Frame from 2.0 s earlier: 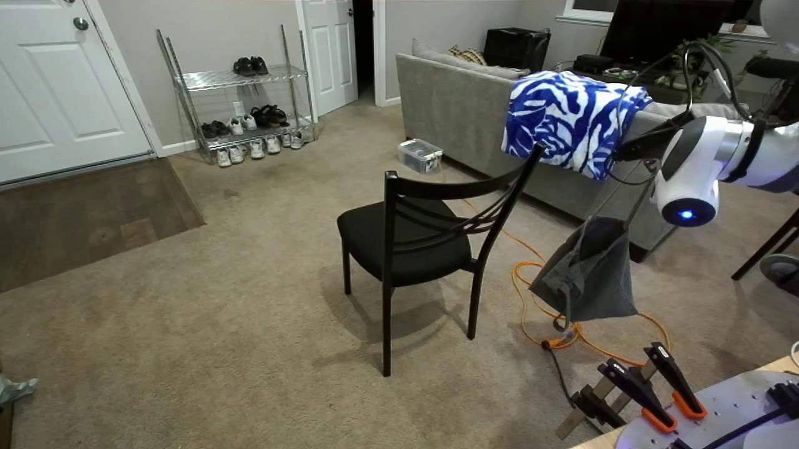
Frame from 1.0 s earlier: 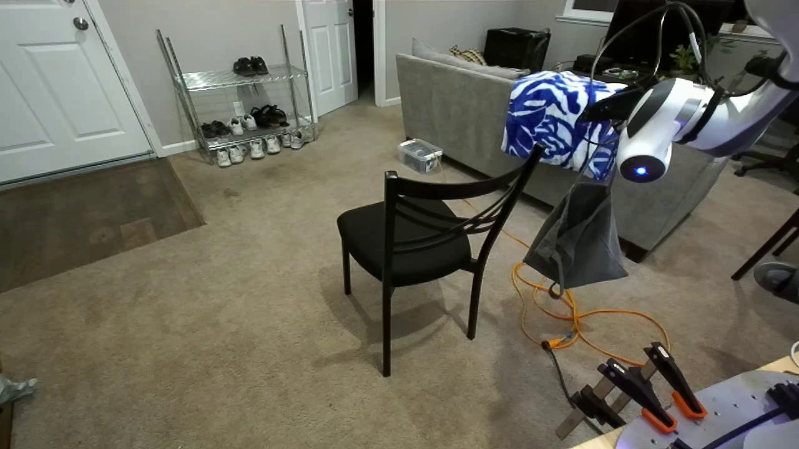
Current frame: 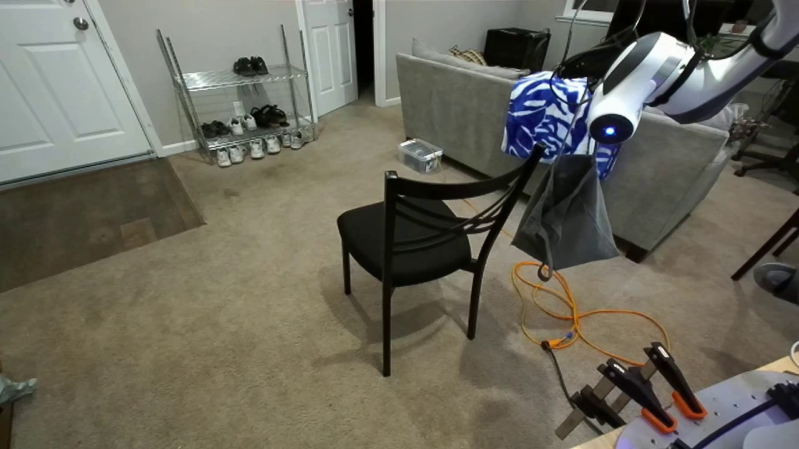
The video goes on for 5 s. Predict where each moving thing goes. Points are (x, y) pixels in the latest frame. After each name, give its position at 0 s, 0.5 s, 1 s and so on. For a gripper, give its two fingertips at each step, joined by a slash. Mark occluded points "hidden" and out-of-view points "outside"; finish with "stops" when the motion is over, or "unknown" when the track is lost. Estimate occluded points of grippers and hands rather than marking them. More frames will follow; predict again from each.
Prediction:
grey tote bag: (566, 212) (543, 212) (545, 217) (551, 222) (520, 211) (513, 211) (511, 213) (509, 215) (516, 219) (527, 223) (528, 227)
gripper: (605, 65)/(645, 44) (603, 66)/(643, 46) (599, 82)/(637, 62) (587, 88)/(622, 69) (567, 74)/(602, 57) (540, 71)/(573, 54) (539, 74)/(572, 56) (526, 80)/(560, 61) (538, 75)/(573, 54) (557, 75)/(592, 53) (539, 77)/(575, 54)

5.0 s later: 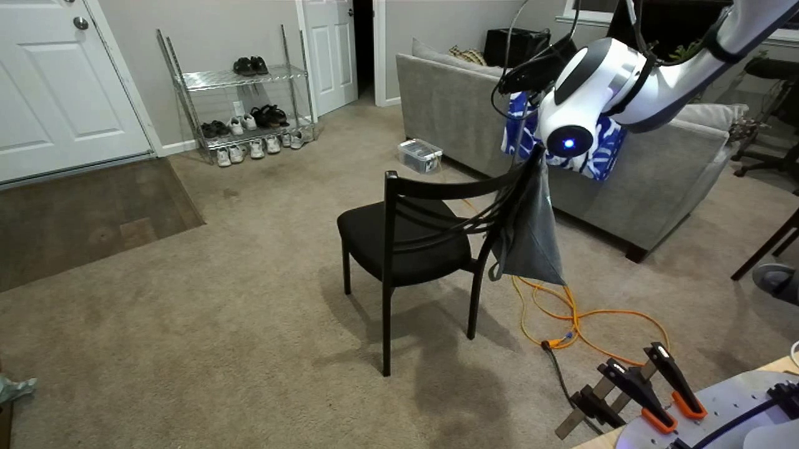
grey tote bag: (528, 227) (523, 222) (519, 220) (515, 225) (510, 231) (510, 235) (511, 239) stops
gripper: (539, 77)/(575, 54) (528, 81)/(564, 57) (545, 78)/(583, 55) (560, 63)/(601, 41) (546, 63)/(586, 40) (549, 80)/(587, 57) (538, 94)/(574, 71) (533, 100)/(567, 76) (528, 105)/(562, 80) (519, 113)/(552, 88) (515, 121)/(548, 97)

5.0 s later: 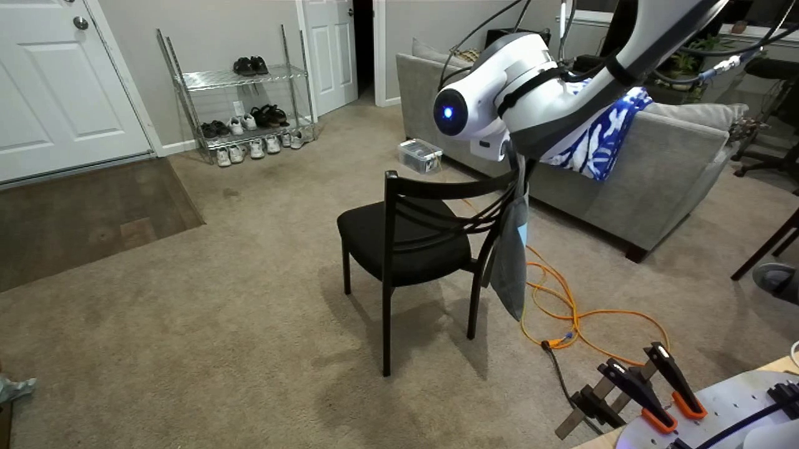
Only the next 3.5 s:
grey tote bag: (509, 243) (509, 242) (508, 239) (508, 237) (508, 237) (508, 237) (509, 237) (493, 269)
gripper: (515, 121)/(548, 97) (510, 125)/(545, 106) (498, 127)/(535, 115) (492, 128)/(530, 120) (486, 132)/(524, 124) (495, 124)/(534, 119) (494, 130)/(533, 123) (489, 134)/(528, 124)

